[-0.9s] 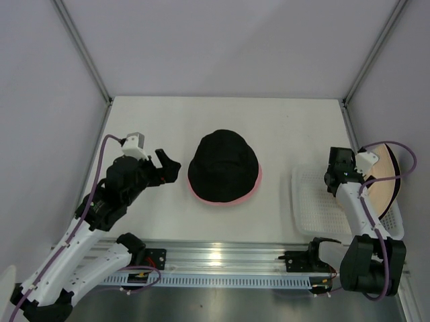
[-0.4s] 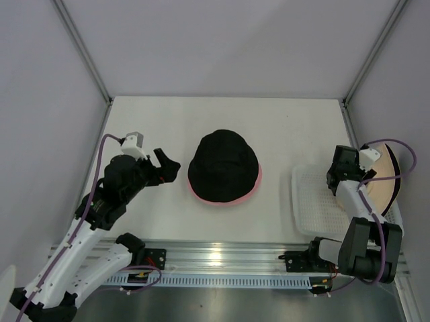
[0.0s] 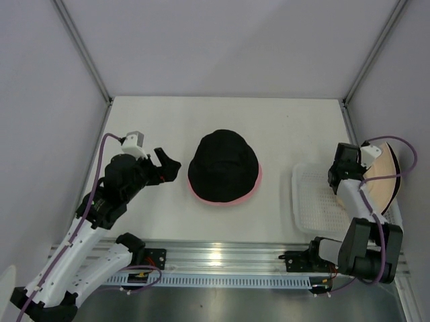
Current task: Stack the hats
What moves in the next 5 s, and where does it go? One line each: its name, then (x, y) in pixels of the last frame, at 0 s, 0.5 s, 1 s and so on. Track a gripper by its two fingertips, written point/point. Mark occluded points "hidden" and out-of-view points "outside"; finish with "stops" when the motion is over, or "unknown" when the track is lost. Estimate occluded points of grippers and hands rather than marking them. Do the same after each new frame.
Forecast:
beige bucket hat: (372, 180) (339, 152) (283, 112) (225, 122) (207, 139) (222, 138) (222, 147) (226, 157) (225, 159) (223, 161) (222, 162)
robot's left gripper: (157, 166)/(179, 163) (160, 165)/(182, 163) (163, 164)/(184, 161) (152, 164)/(173, 158) (135, 167)/(157, 157) (149, 159)/(169, 151) (158, 149)/(174, 140) (169, 151)/(179, 143) (182, 177)/(190, 167) (187, 169)/(193, 160) (190, 163)/(190, 163)
robot's right gripper: (355, 176)/(355, 176) (355, 135)/(355, 135) (287, 89)/(287, 89) (219, 87)/(219, 87) (219, 123)/(219, 123) (242, 117)/(242, 117) (247, 140)/(247, 140) (251, 154)/(251, 154) (250, 152)/(250, 152) (245, 154)/(245, 154) (245, 154)/(246, 153)

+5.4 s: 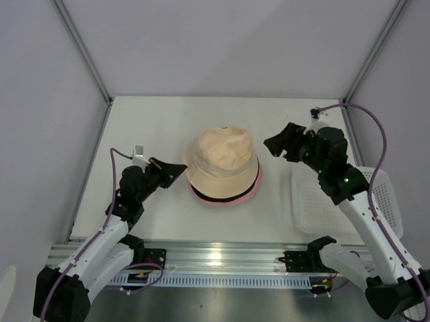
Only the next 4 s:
robot's left gripper: (185, 166)/(185, 166) (191, 174)/(191, 174) (190, 174)/(190, 174) (190, 174)/(190, 174) (190, 174)/(190, 174) (192, 175)/(192, 175) (188, 177)/(188, 177) (163, 161)/(183, 155) (138, 140)/(164, 138)
robot's right gripper: (265, 141)/(281, 145) (261, 151)/(270, 155) (258, 148)/(265, 151) (253, 152)/(259, 155) (255, 154)/(255, 154) (257, 156)/(257, 156) (258, 161)/(258, 161) (283, 134)/(305, 140) (309, 136)/(333, 144)

